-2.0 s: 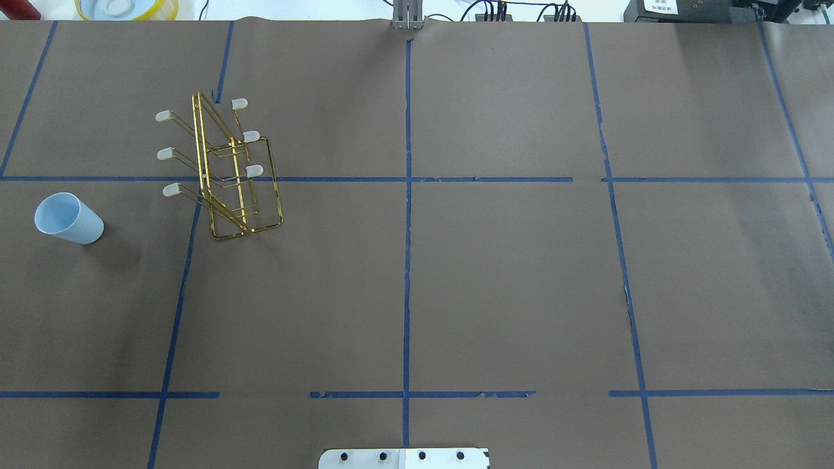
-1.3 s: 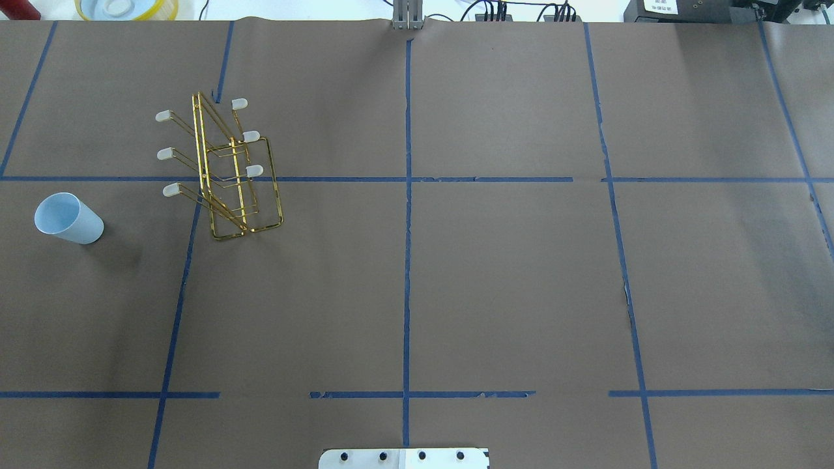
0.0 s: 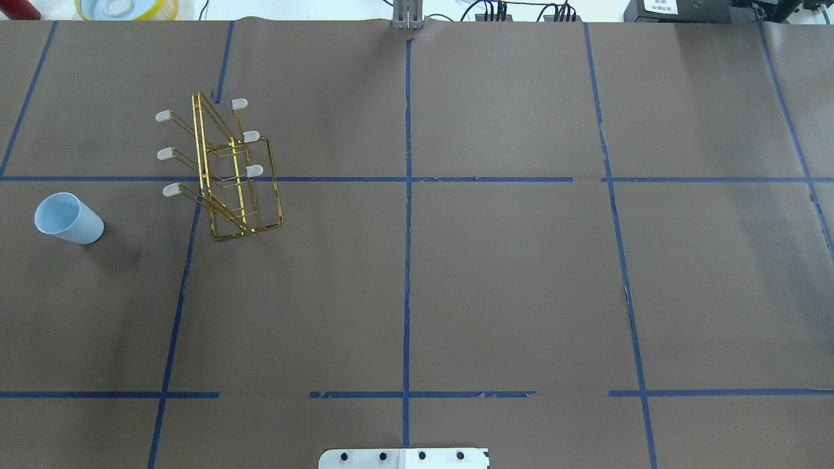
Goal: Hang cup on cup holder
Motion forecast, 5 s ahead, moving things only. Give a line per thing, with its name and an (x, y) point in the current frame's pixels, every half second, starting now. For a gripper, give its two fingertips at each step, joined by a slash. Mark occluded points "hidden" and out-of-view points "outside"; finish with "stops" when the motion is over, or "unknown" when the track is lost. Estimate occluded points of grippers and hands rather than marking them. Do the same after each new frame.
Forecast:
robot's left gripper: outside outside outside outside outside outside outside/(16, 138) outside/(25, 179) outside/(42, 212) (21, 228)/(74, 229) (44, 234)/(94, 233)

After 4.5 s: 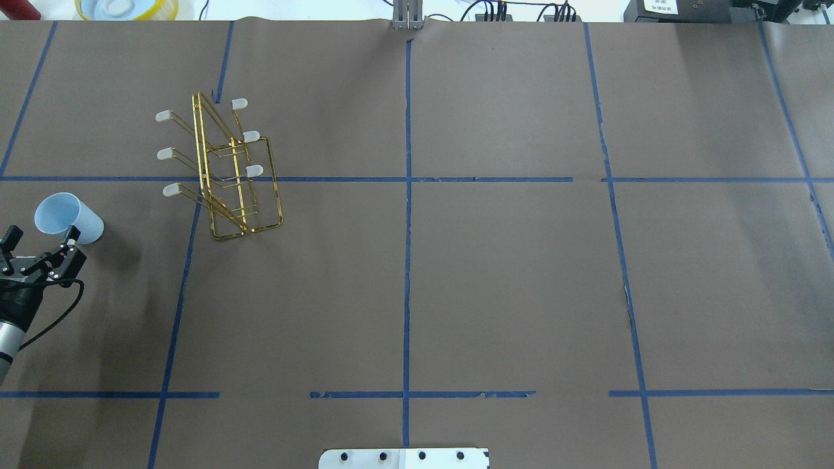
light blue cup: (68, 219) (66, 217) (65, 215) (63, 213) (63, 211) (63, 210) (63, 209) (64, 208) (64, 191) (58, 176) (48, 164)
robot's left gripper: (20, 228)/(73, 228) (43, 234)/(93, 233) (47, 230)/(96, 227) (31, 218)/(81, 214) (41, 217)/(90, 213) (44, 216)/(93, 211) (51, 211)/(98, 205) (59, 209)/(99, 205) (66, 193)/(102, 191) (52, 171)/(94, 178) (34, 156)/(79, 174)

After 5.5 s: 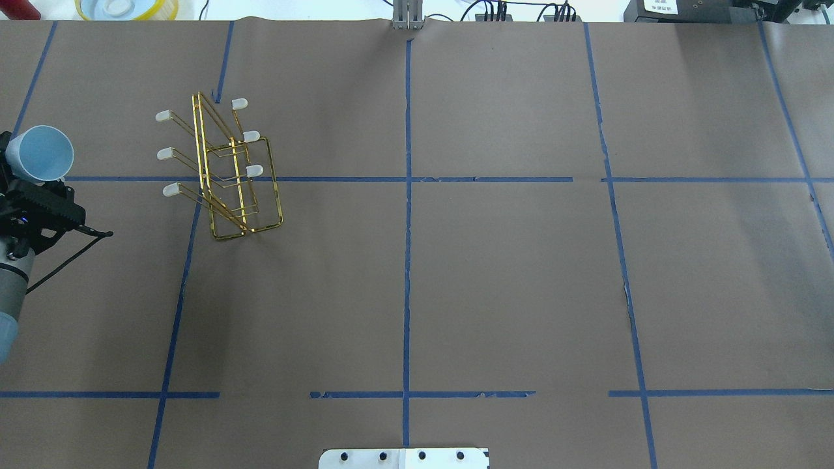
light blue cup: (39, 154) (25, 144) (12, 135) (36, 143) (73, 160) (102, 171) (121, 172) (138, 174) (152, 177) (160, 179) (169, 186)
robot's left gripper: (11, 137)/(54, 161) outside/(24, 141) outside (25, 107)/(20, 130) (77, 134)/(60, 153) (107, 147)/(88, 162) (132, 149)/(111, 164) (141, 150)/(120, 165) (156, 154)/(135, 168) (164, 158)/(144, 171) (167, 158)/(146, 172)

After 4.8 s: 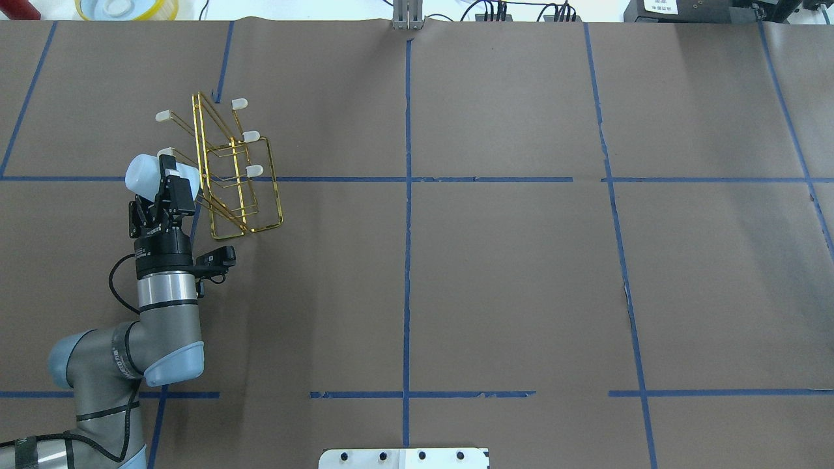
light blue cup: (163, 180) (176, 192) (186, 201) stops
robot's left gripper: (167, 158)/(146, 172) (170, 159)/(145, 175) (163, 156)/(139, 176) (84, 147)/(83, 172) (24, 150)/(69, 178) (50, 172)/(114, 199) (97, 190)/(150, 214) (88, 181)/(130, 209) outside/(21, 188) outside outside

